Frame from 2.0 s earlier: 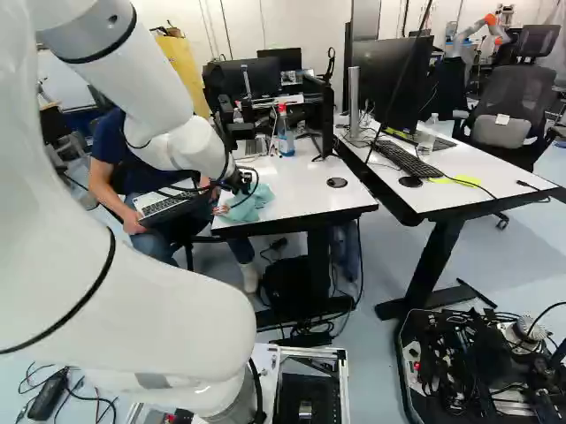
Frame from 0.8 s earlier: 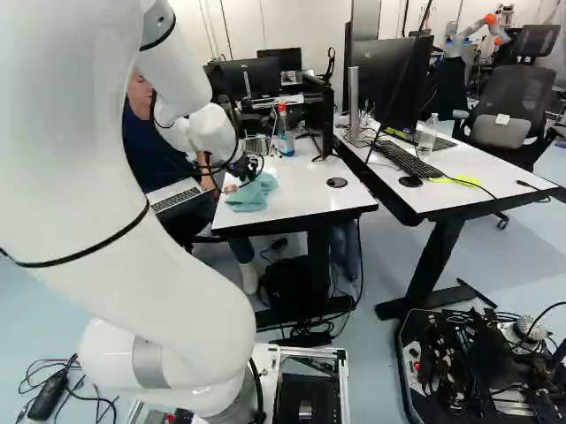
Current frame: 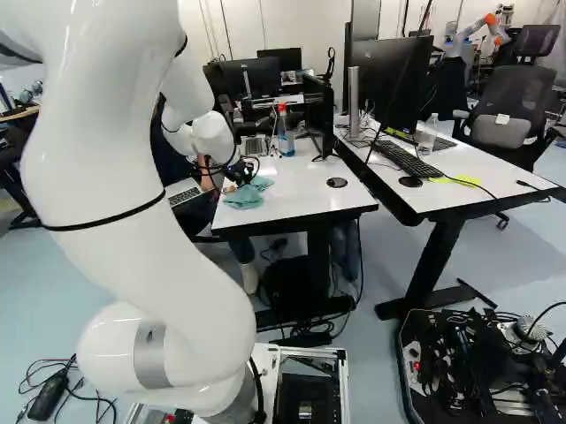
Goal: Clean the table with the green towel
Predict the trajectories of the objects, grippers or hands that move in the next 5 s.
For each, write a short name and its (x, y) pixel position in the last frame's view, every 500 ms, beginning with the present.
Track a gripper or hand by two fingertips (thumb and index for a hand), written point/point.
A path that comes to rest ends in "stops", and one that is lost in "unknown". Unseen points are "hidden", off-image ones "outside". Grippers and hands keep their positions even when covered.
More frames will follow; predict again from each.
green towel: (247, 193) (247, 193) (246, 192) (242, 194) (243, 197) (249, 199) (253, 195) (251, 194) (241, 199) (239, 204) (246, 205)
robot's right gripper: (248, 186)/(251, 186) (248, 187)/(251, 187) (248, 188)/(251, 188) (240, 188)/(243, 188) (240, 195)/(244, 194) (252, 197)/(255, 196) (261, 191)/(264, 191) (253, 187)/(256, 187) (242, 192)/(245, 192) (238, 200)/(241, 199) (248, 200)/(251, 200)

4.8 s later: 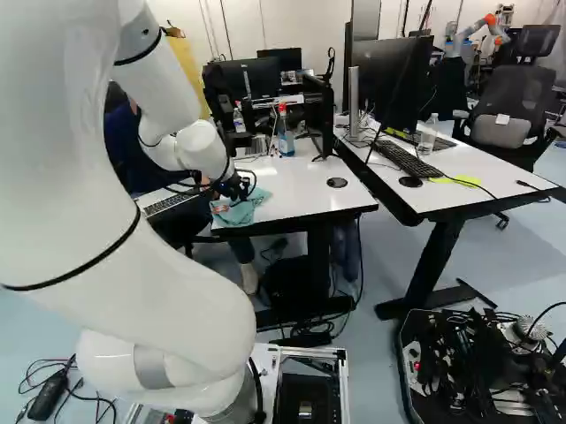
green towel: (241, 206) (253, 203) (264, 199) (266, 199) (271, 198) (284, 195) (294, 188) (301, 182) stops
robot's right gripper: (243, 202)/(247, 202) (255, 194)/(259, 194) (268, 188)/(271, 188) (268, 188)/(272, 188) (273, 187)/(276, 188) (287, 185)/(290, 185) (298, 179)/(301, 179) (304, 170)/(307, 170) (298, 169)/(314, 170) (287, 164)/(320, 167) (273, 162)/(307, 164)

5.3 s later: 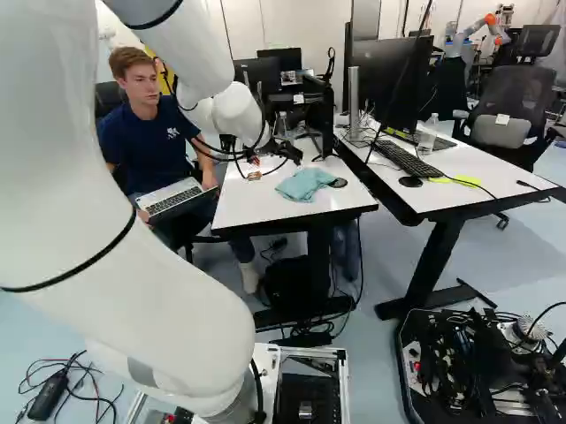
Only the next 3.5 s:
human hand on the left: (149, 215)/(153, 227) (148, 215)/(152, 228) (148, 215)/(152, 228) (148, 215)/(152, 228) (148, 215)/(152, 228) (143, 213)/(147, 225) (134, 210)/(139, 220) (129, 208)/(134, 216)
robot's right gripper: (264, 165)/(299, 166) (252, 168)/(287, 169) (250, 169)/(287, 169) (251, 171)/(287, 171) (251, 175)/(287, 176) (250, 182)/(286, 182) (248, 188)/(285, 188) (246, 192)/(284, 192)

